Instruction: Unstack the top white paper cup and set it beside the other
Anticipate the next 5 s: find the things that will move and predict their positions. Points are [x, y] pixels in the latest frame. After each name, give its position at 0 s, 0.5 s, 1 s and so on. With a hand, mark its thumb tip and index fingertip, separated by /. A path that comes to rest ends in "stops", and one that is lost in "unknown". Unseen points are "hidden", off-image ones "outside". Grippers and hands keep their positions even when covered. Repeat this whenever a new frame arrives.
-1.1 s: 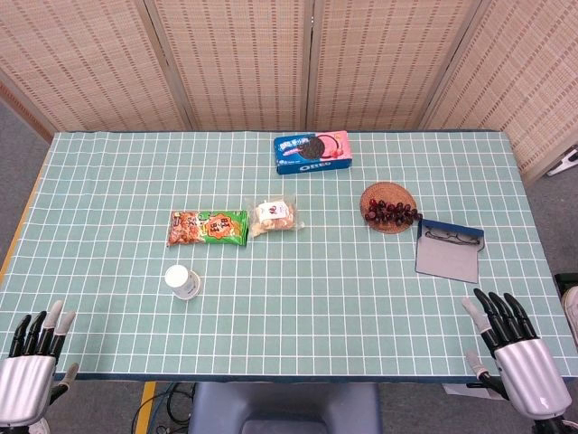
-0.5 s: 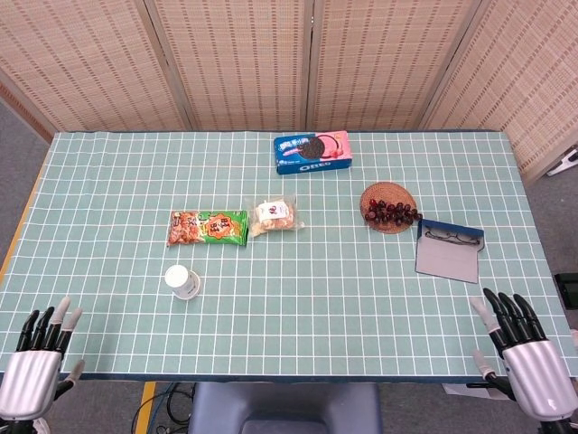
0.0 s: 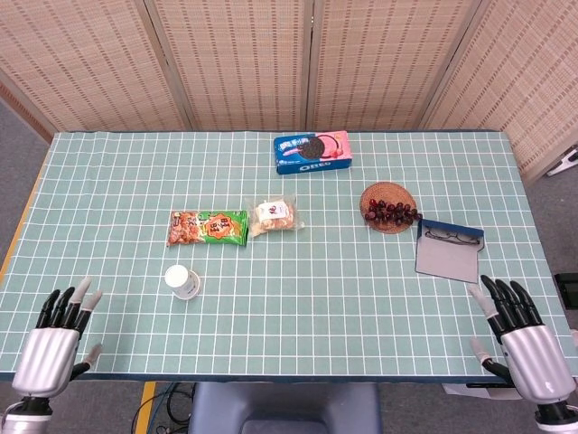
left robot hand: [98, 346]/[100, 293] [132, 315]/[142, 268] [161, 296]/[174, 252] [172, 291]/[184, 250] [169, 292]/[179, 252] [167, 293]/[177, 255] [168, 294]/[178, 258] [169, 294]/[179, 260] [170, 293]/[180, 261] [173, 291]/[182, 262] [175, 291]/[183, 262]
right robot hand: [473, 340]/[471, 287] [475, 331]/[473, 276] [478, 325]/[478, 269] stops

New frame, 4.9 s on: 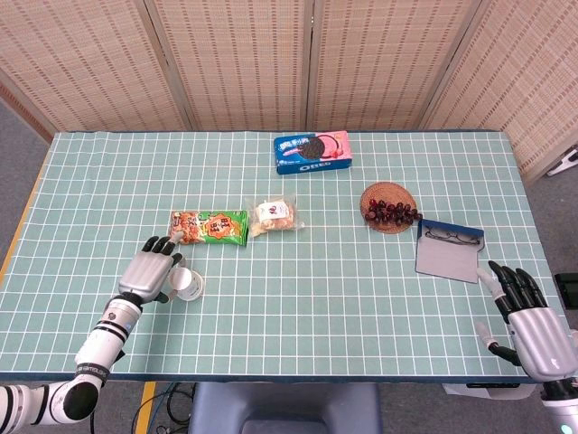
white paper cup: [186, 283] [185, 280] [183, 278] [170, 272] [149, 271] [141, 274] [144, 280] stops
left robot hand: [175, 291]/[183, 263] [175, 289]/[183, 259] [173, 288]/[180, 257] [159, 285]/[167, 252] [137, 283]/[143, 250] [128, 285]/[133, 254] [131, 289]/[136, 260] [133, 291]/[136, 262] [129, 291]/[133, 263] [131, 293]/[135, 260] [135, 294]/[139, 251]
right robot hand: [478, 324]/[479, 269] [479, 324]/[479, 269] [482, 323]/[482, 268] [481, 322]/[481, 267] [476, 324]/[475, 271] [473, 325]/[471, 271] [470, 325]/[467, 273] stops

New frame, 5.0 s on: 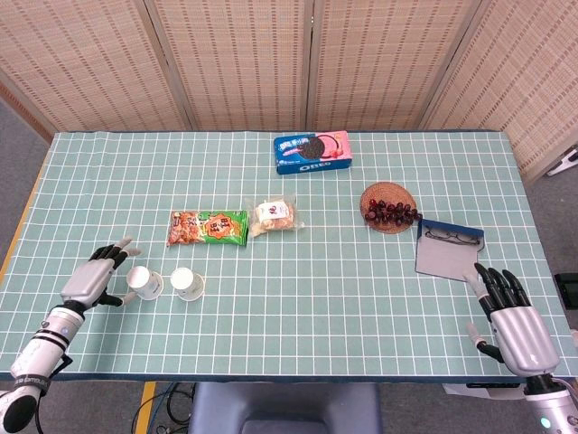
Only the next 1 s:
left robot hand: [135, 294]/[139, 251] [105, 303]/[104, 249] [58, 341]/[47, 287]

